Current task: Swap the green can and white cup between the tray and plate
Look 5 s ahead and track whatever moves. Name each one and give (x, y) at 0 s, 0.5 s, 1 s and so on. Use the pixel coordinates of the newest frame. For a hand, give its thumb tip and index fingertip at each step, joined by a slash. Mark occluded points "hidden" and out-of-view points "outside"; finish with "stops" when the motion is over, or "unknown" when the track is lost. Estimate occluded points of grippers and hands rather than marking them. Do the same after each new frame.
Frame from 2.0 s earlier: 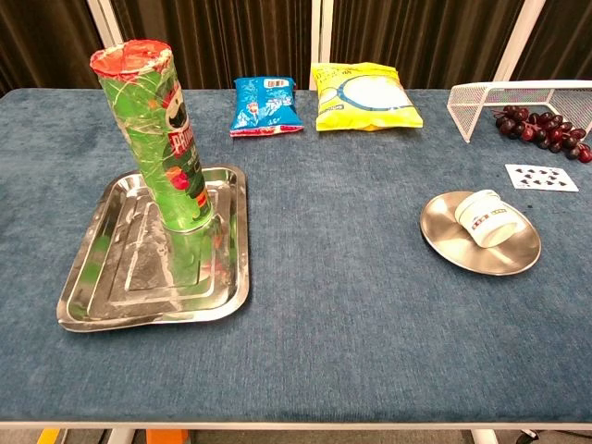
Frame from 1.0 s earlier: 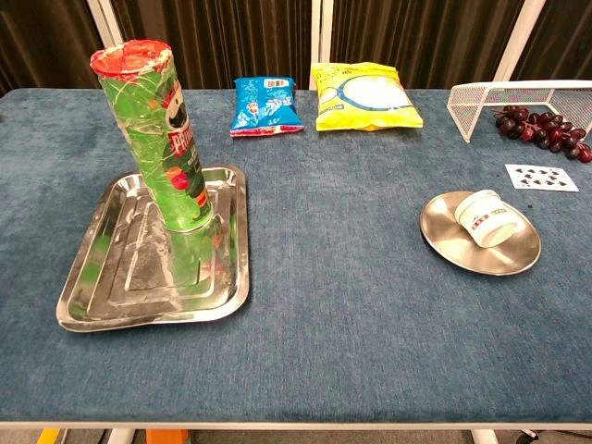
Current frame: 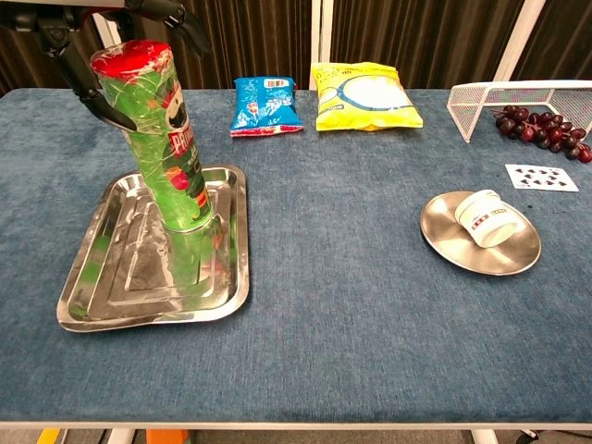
green Pringles can: (158, 138) (167, 133) (252, 107) (289, 114) (298, 118) stops
white cup: (487, 218) (487, 218) (487, 218) (487, 218) (487, 218) (487, 218) (487, 218) (487, 218) (487, 218) (487, 218) (473, 210)
left robot hand: (134, 128)/(207, 51) (151, 120)/(194, 59) (241, 87)/(283, 38) (284, 97)/(322, 50) (282, 95)/(334, 37) (256, 80)/(320, 3) outside outside outside outside outside
right robot hand: outside outside outside outside outside outside outside (566, 218)/(509, 112) (517, 241)/(465, 152) (497, 241)/(459, 186) (483, 231)/(455, 187)

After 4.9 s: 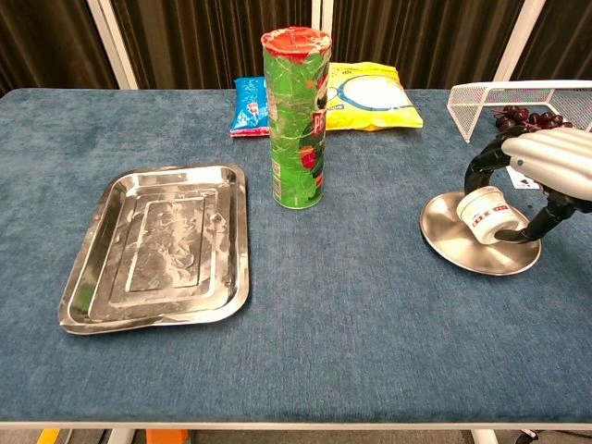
green Pringles can: (297, 118) (297, 118) (297, 118) (297, 118) (297, 118) (297, 118) (297, 118) (307, 95) (450, 92) (511, 138) (510, 157)
white cup: (487, 215) (417, 192) (347, 243) (350, 253) stops
right robot hand: (496, 235)/(469, 192) (430, 216)/(400, 167) (359, 265)/(324, 222) (370, 221)/(311, 129) (358, 87)/(309, 22) (320, 79)/(278, 0) (306, 105)/(260, 14) (321, 71)/(288, 6) (481, 59)/(455, 1) (545, 119)/(510, 59) (541, 142)/(500, 70)

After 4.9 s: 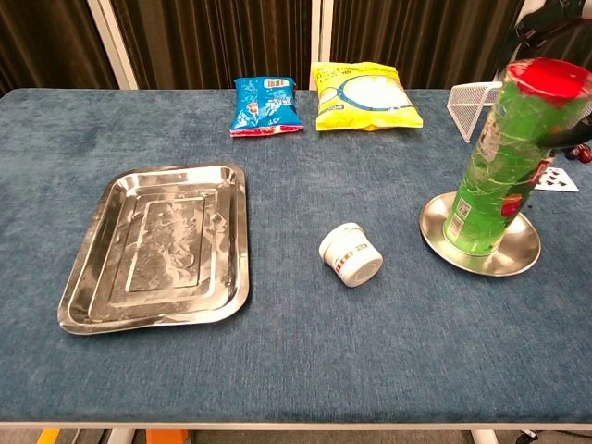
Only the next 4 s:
white cup: (351, 254) (351, 254) (351, 254) (351, 254) (351, 254) (351, 254) (342, 259) (307, 223) (189, 217)
left robot hand: outside outside (157, 248)/(220, 122) (228, 271)/(301, 159) (306, 281)/(380, 201) (328, 287)/(391, 233) (330, 290)/(373, 254) (303, 254)/(335, 219) (184, 245)/(212, 208)

